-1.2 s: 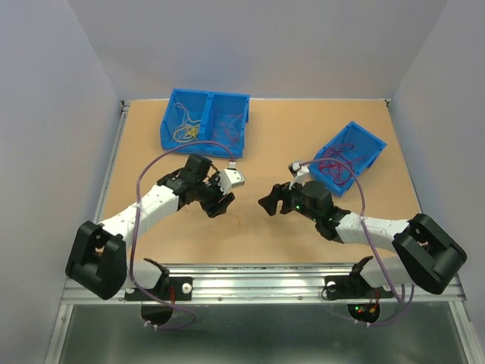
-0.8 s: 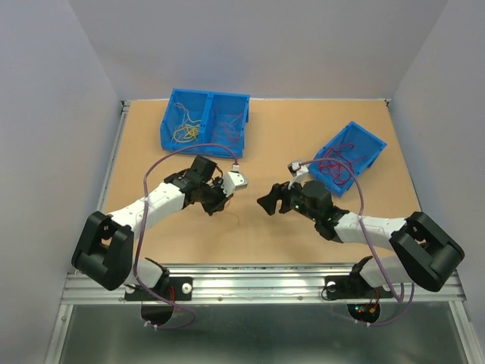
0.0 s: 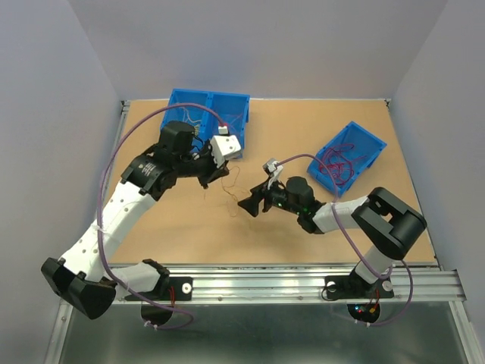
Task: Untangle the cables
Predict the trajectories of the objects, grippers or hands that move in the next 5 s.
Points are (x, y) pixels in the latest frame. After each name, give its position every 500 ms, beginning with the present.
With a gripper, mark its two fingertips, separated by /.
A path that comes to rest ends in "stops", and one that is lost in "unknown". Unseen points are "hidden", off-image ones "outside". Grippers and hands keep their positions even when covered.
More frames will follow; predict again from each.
thin yellow cable: (230, 194) (231, 179) (231, 166) (251, 182) (264, 190) (266, 185) (268, 186) (267, 184) (261, 177) (254, 174) (248, 171)
thin pinkish-red cable: (225, 184) (234, 152) (208, 108) (187, 112) (184, 110) (209, 106) (228, 119) (226, 126) stops
robot's left gripper: (229, 173)/(229, 173) (234, 133)/(234, 133) (192, 68)/(192, 68) (159, 48)/(159, 48) (192, 56)/(192, 56) (221, 68)/(221, 68) (230, 89)/(230, 89) (218, 108)/(235, 118) (232, 142)/(238, 164) (247, 165)/(244, 193) (250, 167)/(247, 194)
robot's right gripper: (237, 203)/(248, 192) (223, 197)/(232, 187) (237, 205)/(237, 205) (251, 206)/(251, 206) (254, 205)/(254, 205) (255, 204)/(255, 204) (258, 205)/(258, 205) (258, 208)/(258, 208) (249, 194)/(249, 194) (245, 197)/(245, 197) (237, 193)/(237, 193)

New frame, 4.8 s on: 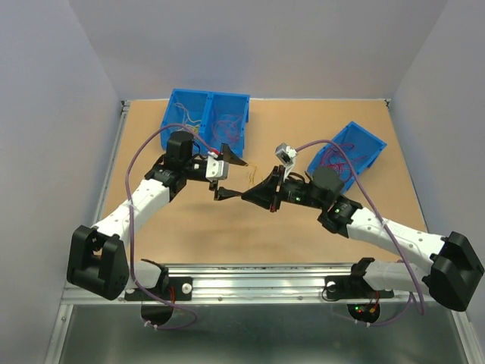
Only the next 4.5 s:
thin yellow cable: (251, 174) (243, 166) (250, 166) (231, 145) (198, 113) (187, 106) (188, 106) (188, 121) (186, 125) (186, 125)
robot's left gripper: (248, 166)/(246, 194) (250, 170)/(248, 191) (249, 177)/(249, 177) (229, 149)/(229, 149) (184, 122)/(184, 122) (174, 116)/(174, 116) (179, 115)/(179, 115) (169, 118)/(184, 119) (155, 131)/(181, 137) (148, 167)/(176, 173)
robot's right gripper: (240, 197)/(240, 197) (232, 187)/(232, 187) (233, 185)/(234, 182) (258, 202)/(265, 188) (269, 203)/(279, 192) (268, 204)/(278, 194) (268, 205)/(279, 195) (269, 205)/(280, 196) (275, 201)/(293, 193) (287, 197)/(307, 192)

